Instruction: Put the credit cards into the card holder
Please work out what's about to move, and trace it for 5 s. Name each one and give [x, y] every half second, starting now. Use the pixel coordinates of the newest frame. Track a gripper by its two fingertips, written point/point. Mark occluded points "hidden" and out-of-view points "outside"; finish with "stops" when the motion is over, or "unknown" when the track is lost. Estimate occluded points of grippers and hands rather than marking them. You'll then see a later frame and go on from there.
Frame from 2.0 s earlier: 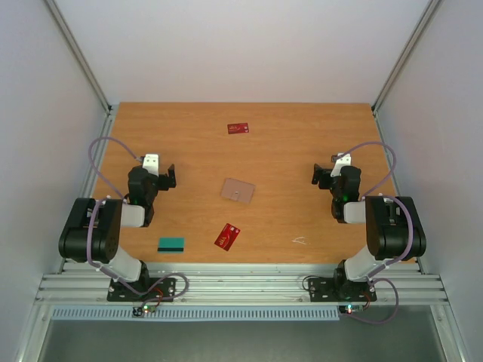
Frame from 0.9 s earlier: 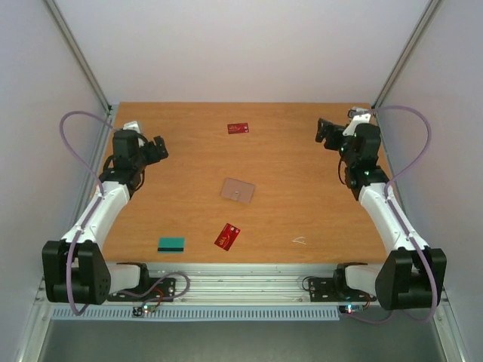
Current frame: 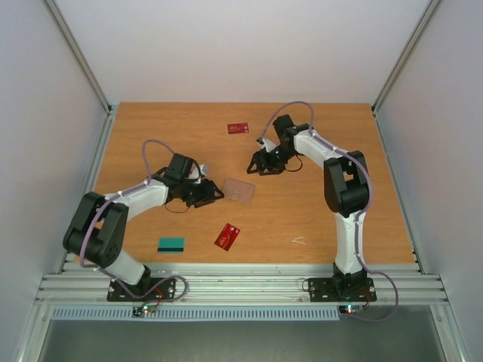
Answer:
pink card holder: [238, 190] [238, 190] [241, 187] [242, 186] [243, 186] [244, 186] [242, 183] [245, 179] stops
robot's left gripper: [217, 200]/[225, 196] [228, 200]/[232, 199] [230, 183]/[236, 182] [225, 183]/[234, 184] [232, 189]/[237, 190] [232, 190]/[237, 191] [231, 175]/[239, 176] [235, 175]/[244, 175] [237, 179]/[245, 180] stops
robot's right gripper: [249, 175]/[257, 171] [247, 181]/[253, 179] [249, 203]/[255, 202] [249, 187]/[259, 185] [247, 186]/[256, 185] [249, 188]/[251, 188] [249, 184]/[250, 184] [251, 180]/[252, 180] stops

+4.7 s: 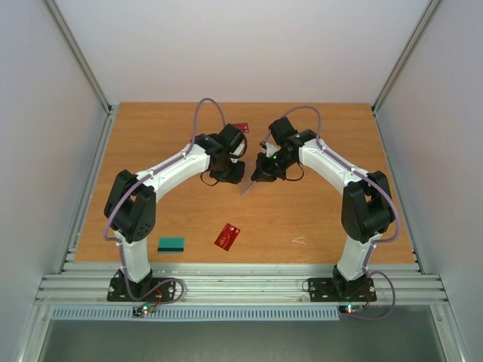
pink card holder: [248, 178] [248, 176] [248, 175] [249, 172] [243, 169] [240, 163] [238, 152] [234, 146] [230, 156] [228, 180] [228, 187]
robot's left gripper: [236, 180]/[242, 181] [236, 178]/[246, 180] [237, 178]/[247, 179] [236, 179]/[243, 180] [225, 176]/[231, 177] [222, 170]/[231, 168] [222, 159]/[228, 156] [222, 154]/[225, 152] [225, 148]/[225, 148] [228, 169]/[228, 169] [234, 176]/[235, 176]
robot's right gripper: [252, 180]/[252, 180] [253, 178]/[253, 178] [252, 177]/[252, 176] [250, 173]/[251, 173] [250, 172]/[251, 171] [247, 166]/[248, 166] [244, 154]/[244, 154] [241, 150]/[241, 150] [244, 151]/[244, 151] [246, 183]/[252, 186] [250, 190]/[261, 192]

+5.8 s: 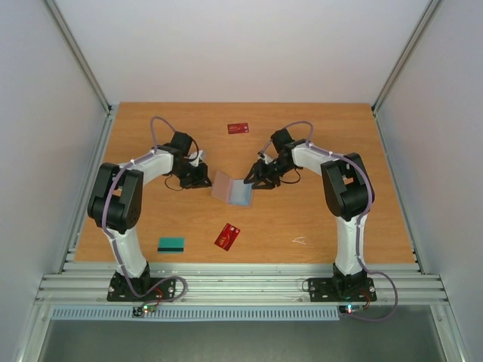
pink card holder: [231, 189] [229, 191] [229, 191] [239, 195] [245, 199] stops
red VIP credit card: [227, 237] [227, 237] [227, 237] [227, 237] [227, 237] [227, 237] [227, 237] [229, 237] [231, 238] [233, 240] [237, 242]
robot's left gripper: [212, 185]/[212, 185] [208, 188]/[208, 188] [209, 188]/[209, 188] [220, 196]/[220, 196] [220, 197]/[222, 196] [218, 189]/[225, 189] [227, 195]/[233, 194] [213, 200]/[221, 200] [211, 226]/[220, 227] [222, 238]/[230, 239] [235, 243]/[243, 245]
robot's right gripper: [245, 185]/[251, 186] [239, 186]/[246, 187] [229, 184]/[235, 185] [225, 184]/[231, 186] [227, 189]/[234, 190] [228, 190]/[234, 191] [230, 186]/[237, 186] [239, 187]/[246, 186] [256, 201]/[264, 199] [269, 230]/[277, 229] [272, 238]/[281, 238]

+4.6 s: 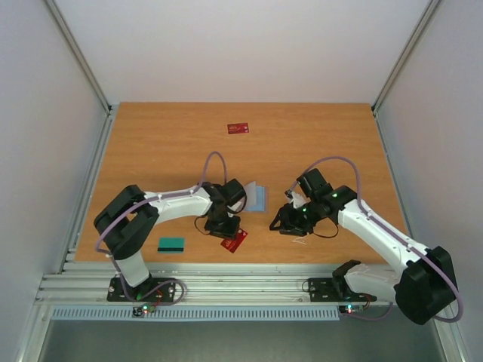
red VIP credit card: [234, 240] [239, 243] [239, 243] [250, 251] [255, 254] [259, 256] [261, 256] [263, 256] [262, 253] [260, 231] [258, 203]
robot's left gripper: [228, 239]/[236, 240] [232, 238]/[241, 241] [232, 237]/[241, 241] [244, 251]/[252, 253] [251, 254]/[258, 256] [254, 255]/[261, 256] [256, 257]/[261, 258] [257, 258]/[262, 258] [254, 261]/[259, 261] [241, 243]/[251, 244] [227, 201]/[237, 202]
robot's right gripper: [271, 231]/[279, 230] [270, 242]/[281, 242] [263, 248]/[276, 248] [262, 253]/[275, 254] [262, 260]/[276, 262] [261, 264]/[274, 266] [258, 265]/[269, 267] [261, 266]/[267, 267] [265, 264]/[265, 264] [260, 249]/[260, 249] [263, 213]/[263, 213]

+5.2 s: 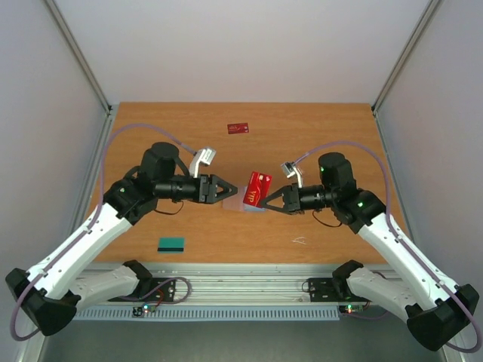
red VIP credit card: [257, 189] [252, 183] [249, 180] [233, 185] [221, 198] [223, 196] [224, 197] [224, 192] [229, 192] [233, 194] [237, 197]
robot's left gripper: [230, 190]/[237, 191] [237, 181]/[238, 182] [243, 179]/[243, 179] [233, 181]/[233, 181] [218, 196]/[218, 196] [225, 192]/[225, 192] [224, 194]/[224, 194] [224, 190]/[224, 190] [221, 190]/[221, 190] [234, 192]/[234, 192] [236, 195]/[236, 195]
robot's right gripper: [261, 205]/[261, 205] [258, 199]/[258, 199] [257, 198]/[257, 198] [251, 190]/[256, 184] [251, 201]/[264, 200] [247, 200]/[260, 199] [246, 200]/[259, 199] [235, 192]/[244, 192] [227, 188]/[234, 190] [233, 185]/[238, 187] [239, 180]/[243, 182]

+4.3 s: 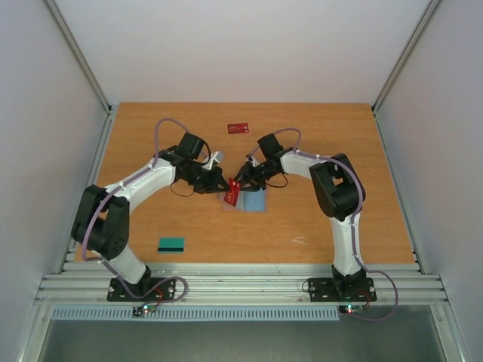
red VIP credit card: [232, 192] [236, 198] [238, 197] [240, 196] [241, 196] [242, 196] [245, 195] [247, 198] [249, 200] stops
robot's left gripper: [230, 189]/[230, 189] [235, 195]/[235, 195] [237, 194]/[237, 194] [240, 193]/[240, 193] [240, 194]/[240, 194] [241, 194]/[241, 194] [242, 192]/[242, 192] [246, 194]/[246, 194] [247, 198]/[247, 198] [246, 202]/[249, 201] [239, 202]/[248, 201]
robot's right gripper: [232, 186]/[237, 187] [235, 185]/[239, 187] [246, 176]/[252, 178] [258, 192]/[264, 194] [259, 196]/[265, 197] [261, 200]/[264, 201] stops

